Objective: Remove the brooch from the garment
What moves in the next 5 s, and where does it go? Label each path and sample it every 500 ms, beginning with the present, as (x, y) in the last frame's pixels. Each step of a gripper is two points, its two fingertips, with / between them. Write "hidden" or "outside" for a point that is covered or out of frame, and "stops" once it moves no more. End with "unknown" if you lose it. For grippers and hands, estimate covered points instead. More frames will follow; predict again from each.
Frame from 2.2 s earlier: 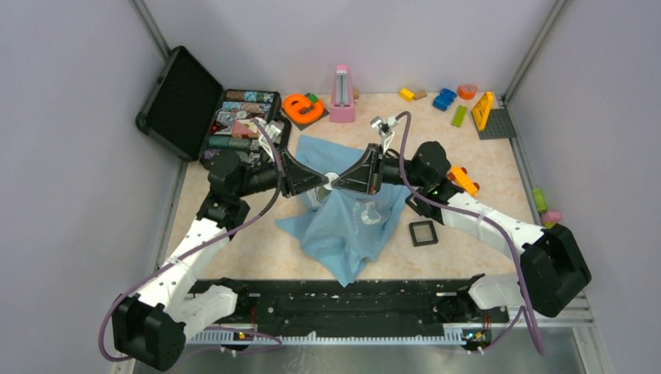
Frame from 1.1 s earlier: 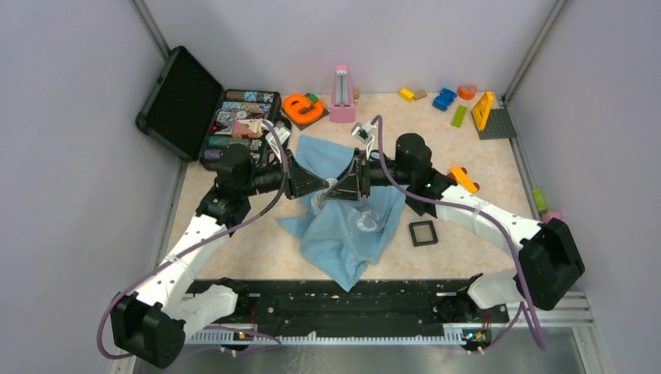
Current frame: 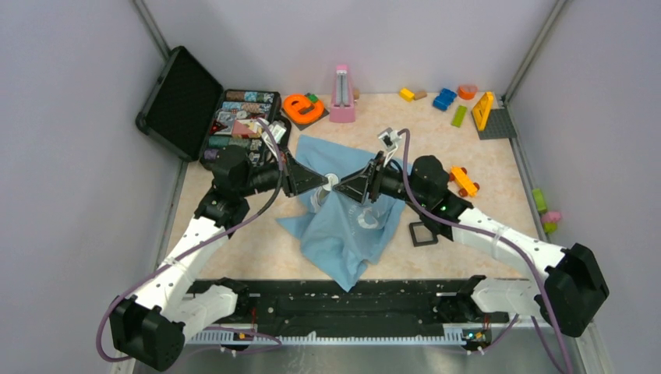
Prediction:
robot's right gripper: (334, 186)/(340, 180) (332, 183)/(337, 178) (330, 181)/(333, 178) (331, 180)/(332, 179) (332, 185)/(341, 179) (332, 184)/(338, 177) (331, 179)/(333, 177) (330, 181)/(332, 179) (331, 181)/(332, 180) (328, 182)/(329, 182) (325, 182)/(326, 181)

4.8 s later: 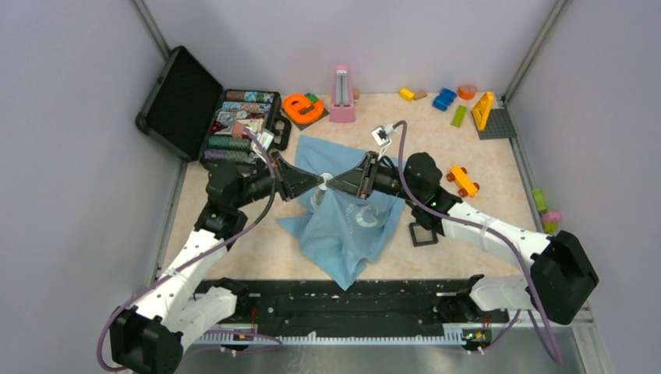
blue garment: (344, 208) (344, 208) (344, 209) (343, 207) (345, 201) (341, 172) (339, 162) stops
round brooch: (325, 181) (325, 181) (325, 182) (323, 183) (313, 190) (312, 193) (317, 192) (323, 191) stops
robot's left gripper: (324, 178)/(324, 178) (323, 179)/(323, 179) (322, 180)/(322, 180) (321, 178)/(321, 178) (309, 189)/(309, 189) (306, 188)/(306, 188) (318, 189)/(318, 189) (320, 184)/(320, 184) (322, 190)/(322, 190) stops
robot's right gripper: (327, 182)/(328, 182) (324, 184)/(326, 183) (329, 199)/(335, 191) (334, 198)/(334, 198) (347, 160)/(347, 160) (314, 105)/(316, 105) (343, 166)/(356, 155) (336, 211)/(341, 198) (325, 202)/(329, 191) (323, 196)/(325, 191) (323, 194)/(324, 192)

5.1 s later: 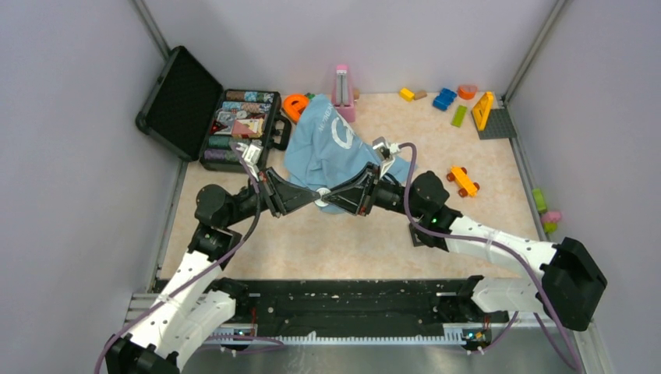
robot's right gripper: (323, 195)/(324, 192) (321, 203)/(322, 198) (325, 212)/(326, 204) (324, 209)/(324, 201) (321, 204)/(322, 199) (321, 200)/(322, 197) (321, 198)/(321, 197) (320, 197)/(320, 197) stops

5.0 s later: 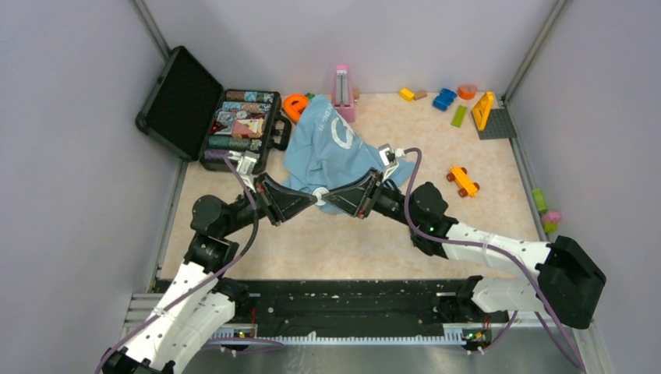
round brooch: (320, 195) (318, 195) (311, 194) (312, 196) (312, 197) (312, 198) (308, 197) (302, 204) (302, 204) (304, 204) (309, 208)
robot's left gripper: (316, 197)/(316, 197) (311, 194)/(311, 194) (307, 199)/(307, 199) (312, 201)/(312, 201) (312, 202)/(312, 202) (310, 193)/(314, 210) (304, 181)/(318, 217) (306, 182)/(319, 217) (309, 189)/(318, 215) (312, 193)/(318, 213) (312, 198)/(317, 216)
robot's right gripper: (324, 193)/(325, 191) (335, 183)/(341, 183) (331, 183)/(338, 194) (324, 184)/(328, 195) (317, 188)/(320, 196) (315, 194)/(315, 194) (311, 195)/(311, 195) (304, 201)/(304, 201) (304, 200)/(304, 200) (304, 202)/(304, 202) (314, 205)/(319, 202)

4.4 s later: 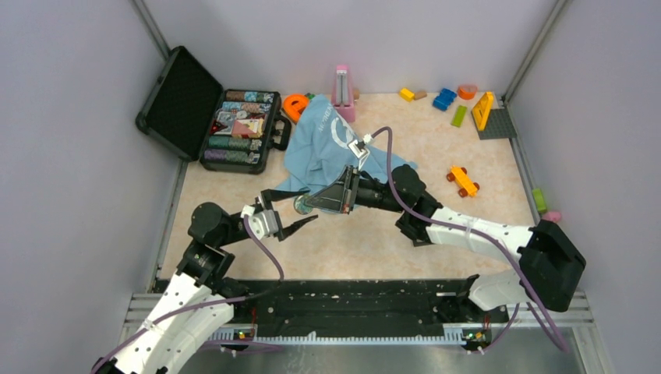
round brooch: (303, 204) (307, 207) (313, 208) (322, 201) (313, 198) (309, 196) (311, 198) (312, 198) (315, 200) (333, 219) (343, 230)
black square frame box: (423, 233) (423, 233) (423, 233) (423, 234) (417, 235) (413, 236) (412, 236) (412, 236) (402, 236) (383, 236) (375, 237)
robot's left gripper: (311, 193)/(318, 215) (312, 196)/(317, 215) (321, 200)/(326, 215) (323, 196)/(331, 205) (307, 189)/(317, 195) (308, 191)/(318, 197) (311, 193)/(320, 200) (312, 193)/(321, 200) (313, 193)/(322, 201) (336, 215)/(343, 226) (349, 226)/(354, 239)
robot's right gripper: (304, 201)/(305, 201) (307, 204)/(310, 203) (363, 185)/(383, 185) (418, 193)/(444, 205) (414, 216)/(438, 229) (398, 227)/(425, 231) (400, 231)/(426, 231) (400, 233)/(423, 232) (396, 234)/(417, 232) (372, 232)/(389, 231) (365, 234)/(381, 232)

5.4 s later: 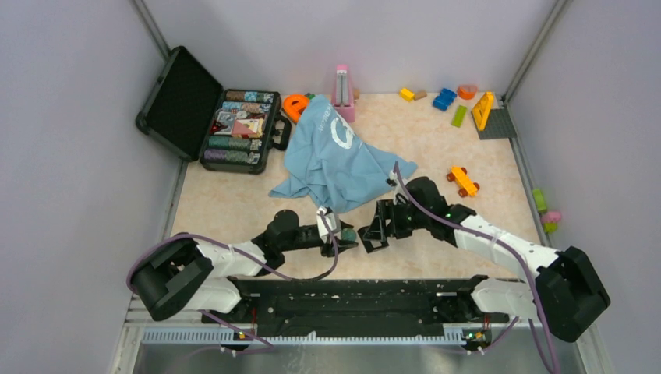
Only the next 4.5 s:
black square frame box: (373, 239) (373, 240) (370, 238) (365, 236) (360, 234) (356, 235) (354, 238) stops
robot's right gripper: (365, 237)/(380, 234) (364, 239)/(379, 236) (365, 236)/(380, 233) (361, 233)/(375, 234) (355, 227)/(368, 229) (353, 227)/(365, 228) (351, 231)/(363, 233) stops

